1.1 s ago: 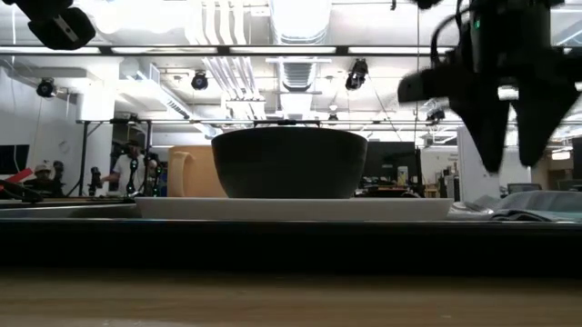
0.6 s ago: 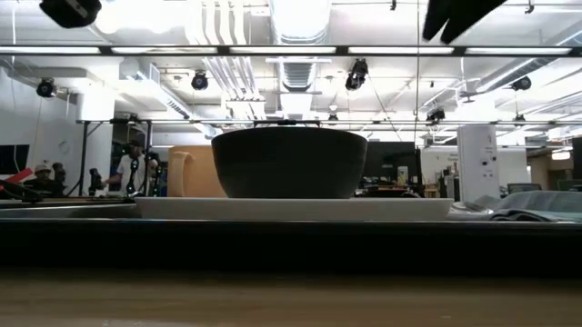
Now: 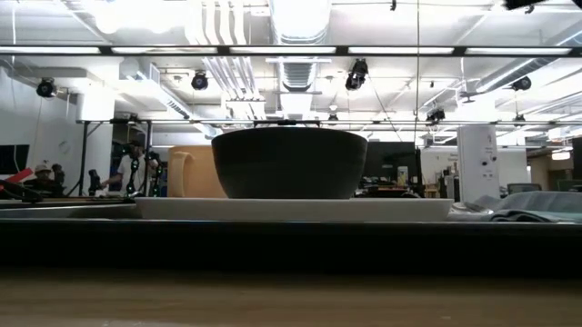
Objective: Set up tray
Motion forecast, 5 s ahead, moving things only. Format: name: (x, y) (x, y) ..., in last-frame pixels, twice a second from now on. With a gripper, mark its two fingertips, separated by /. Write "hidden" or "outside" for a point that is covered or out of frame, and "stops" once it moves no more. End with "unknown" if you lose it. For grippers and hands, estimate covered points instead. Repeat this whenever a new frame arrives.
robot's right gripper: outside/(501, 5) outside/(560, 0) outside outside outside outside outside outside outside outside outside

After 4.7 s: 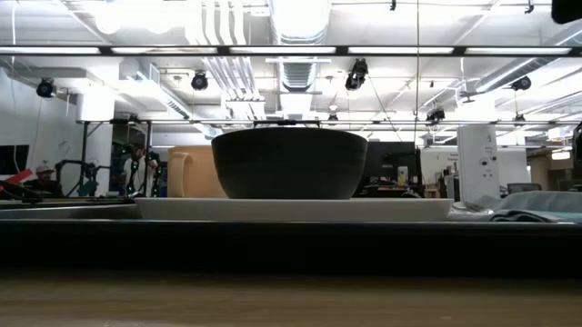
robot's left gripper: outside outside outside outside outside outside outside outside outside outside (24, 1)/outside

